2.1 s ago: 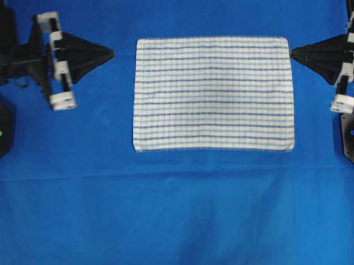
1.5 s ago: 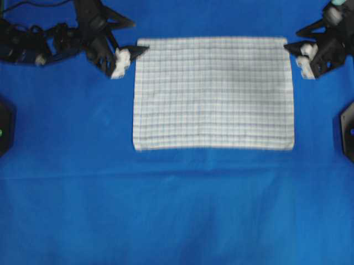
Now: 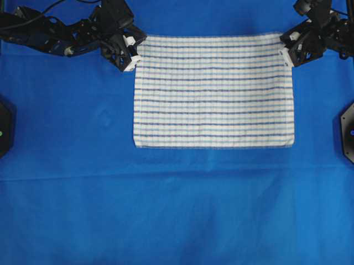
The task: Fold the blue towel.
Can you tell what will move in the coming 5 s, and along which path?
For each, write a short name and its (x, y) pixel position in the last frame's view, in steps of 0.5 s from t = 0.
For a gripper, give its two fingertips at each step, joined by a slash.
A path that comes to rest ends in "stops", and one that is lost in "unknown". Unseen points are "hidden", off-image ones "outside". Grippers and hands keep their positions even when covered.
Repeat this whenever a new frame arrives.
blue-striped white towel: (213, 92) (214, 86) (214, 97) (214, 113) (214, 115) (214, 116) (213, 116) (213, 116) (214, 115) (215, 108) (217, 101)
robot's left gripper: (144, 35)/(146, 38) (145, 20)/(147, 23) (145, 59)/(146, 63) (140, 107)/(141, 111) (140, 119)/(141, 123) (141, 120)/(141, 140) (141, 105)/(143, 132) (137, 77)/(142, 103) (138, 77)/(143, 101) (138, 84)/(140, 94) (138, 86)/(139, 89)
robot's right gripper: (280, 39)/(288, 33) (286, 31)/(294, 24) (283, 64)/(290, 57) (287, 109)/(291, 100) (286, 121)/(290, 111) (286, 135)/(292, 116) (284, 129)/(293, 102) (287, 98)/(303, 74) (277, 100)/(292, 76) (277, 94)/(285, 82) (278, 87)/(283, 79)

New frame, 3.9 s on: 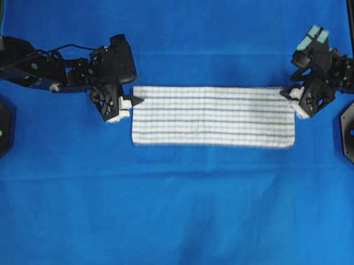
blue-striped white towel: (213, 116) (215, 109) (216, 102) (218, 96) (224, 94) (231, 90) (235, 88) (246, 91) (261, 91) (238, 98) (216, 104)
robot's left gripper: (139, 78)/(144, 102) (137, 79)/(142, 98) (138, 88)/(138, 90) (138, 80)/(138, 83) (142, 100)/(142, 102) (172, 147)/(172, 150) (230, 168)/(230, 171) (257, 175)/(257, 178) (264, 175)/(264, 179) (207, 172)/(207, 175) (192, 171)/(192, 174)
robot's right gripper: (279, 99)/(294, 75) (275, 98)/(287, 78) (278, 91)/(282, 83) (287, 71)/(293, 62) (288, 76)/(293, 67) (271, 40)/(278, 32) (241, 11)/(247, 2) (247, 7)/outside (260, 15)/(267, 7) (203, 26)/(209, 18) (190, 28)/(195, 20)

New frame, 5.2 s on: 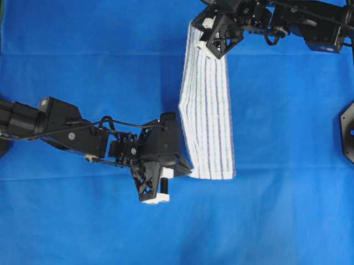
blue-striped white towel: (207, 107) (203, 105) (200, 104) (200, 104) (200, 104) (200, 104) (200, 104) (201, 103) (201, 104) (201, 104) (201, 109)
robot's left gripper: (191, 169)/(191, 172) (171, 154)/(171, 181) (152, 88)/(156, 114) (141, 55)/(148, 80) (156, 26)/(168, 47) (159, 20)/(176, 41) (163, 21)/(179, 40) (174, 33)/(176, 35) (176, 31)/(178, 33) (177, 21)/(178, 23) (181, 54)/(183, 57)
robot's right gripper: (190, 28)/(195, 19) (190, 37)/(205, 11) (226, 52)/(239, 23) (238, 57)/(251, 28) (228, 35)/(244, 11) (215, 39)/(233, 17) (211, 43)/(228, 21) (215, 36)/(222, 28) (215, 35)/(222, 27) (218, 29)/(225, 20) (220, 59)/(226, 49)

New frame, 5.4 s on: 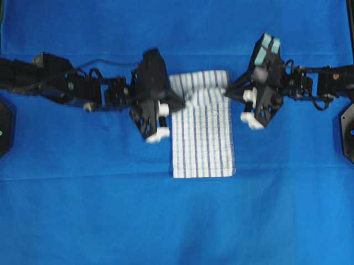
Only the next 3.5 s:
blue-striped white towel: (202, 124) (202, 133) (202, 135) stops
robot's left gripper: (187, 106)/(187, 109) (185, 158)/(185, 161) (181, 157)/(181, 160) (180, 149)/(180, 170) (176, 129)/(174, 160) (157, 105)/(155, 139) (107, 92)/(105, 129) (56, 91)/(52, 128)
robot's right gripper: (224, 101)/(228, 90) (228, 145)/(229, 132) (229, 154)/(230, 141) (228, 173)/(229, 146) (229, 172)/(229, 138) (248, 140)/(247, 103) (281, 133)/(278, 93) (295, 134)/(293, 97)

